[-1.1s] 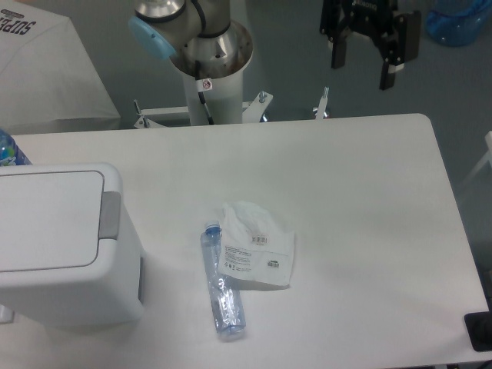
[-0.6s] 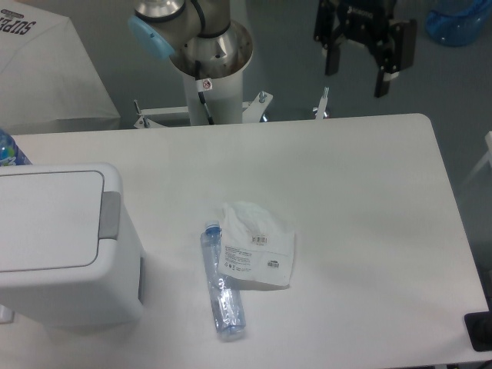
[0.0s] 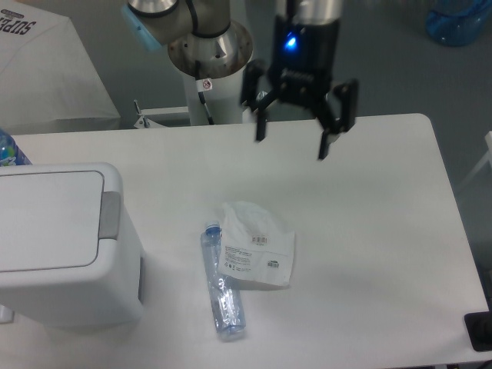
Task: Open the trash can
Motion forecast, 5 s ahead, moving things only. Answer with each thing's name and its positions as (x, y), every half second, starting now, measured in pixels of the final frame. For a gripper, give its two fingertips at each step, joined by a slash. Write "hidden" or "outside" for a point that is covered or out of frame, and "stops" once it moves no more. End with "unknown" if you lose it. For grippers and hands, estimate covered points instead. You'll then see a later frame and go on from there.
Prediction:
gripper: (319, 159)/(260, 143) (255, 189)/(194, 176) (197, 203)/(135, 187) (183, 216)/(122, 201) (173, 227)/(113, 211) (174, 228)/(116, 214) (175, 230)/(117, 215) (176, 231)/(118, 217) stops

